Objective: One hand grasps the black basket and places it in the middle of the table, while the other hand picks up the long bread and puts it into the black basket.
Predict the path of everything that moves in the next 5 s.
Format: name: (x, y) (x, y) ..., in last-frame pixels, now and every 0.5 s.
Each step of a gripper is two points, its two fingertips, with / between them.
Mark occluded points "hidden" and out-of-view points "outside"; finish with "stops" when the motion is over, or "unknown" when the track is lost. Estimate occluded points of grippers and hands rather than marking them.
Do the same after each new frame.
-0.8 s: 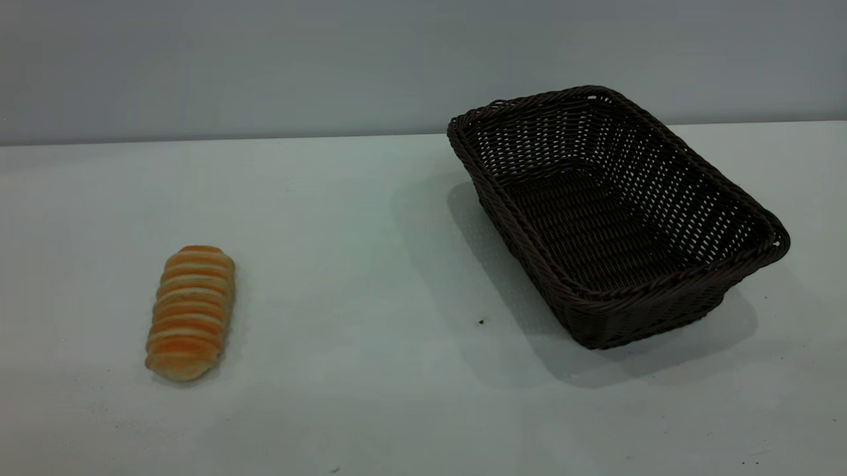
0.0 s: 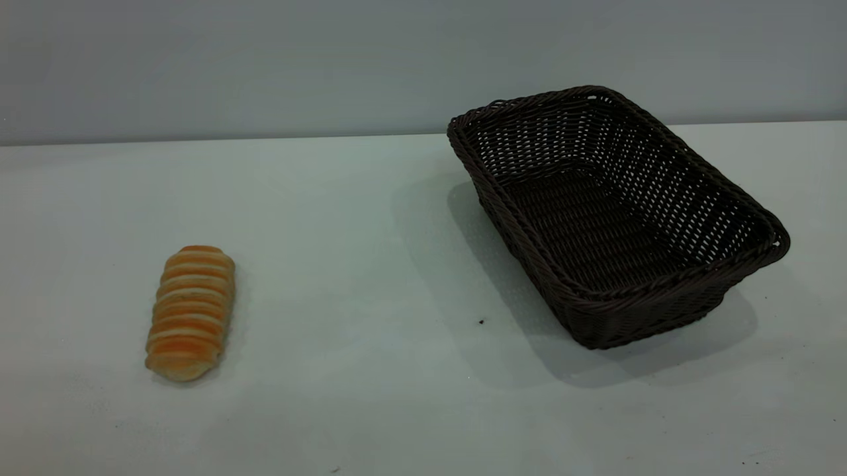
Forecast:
black wicker basket: (613, 216) (613, 216) (613, 216) (613, 216) (612, 215) (610, 213) (609, 212) (511, 214) (436, 226) (433, 262) (433, 264)
robot's left gripper: outside outside outside outside outside outside outside outside outside outside outside/(28, 209)
robot's right gripper: outside outside outside (829, 197)/outside (655, 244)/(710, 294) (638, 286)/(671, 335) (651, 302)/(656, 312) (620, 276)/(628, 284) (562, 260)/(571, 263) (568, 269)/(579, 271) (584, 178)/(625, 179)

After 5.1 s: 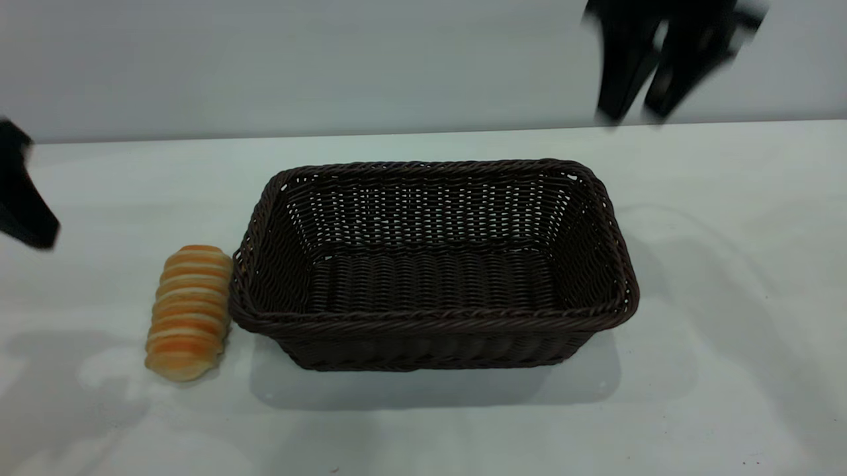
long striped bread: (191, 312) (190, 311) (166, 276) (142, 241) (197, 151) (384, 199) (388, 277) stops
robot's left gripper: outside/(47, 237) (72, 288)/(132, 279) (163, 318)/(212, 314) (165, 300)/(172, 300) (180, 126)/(188, 127) (382, 219)/(389, 220) (353, 207)/(411, 217) outside outside outside outside
robot's right gripper: (609, 108)/(651, 106) outside outside outside outside outside outside outside stops

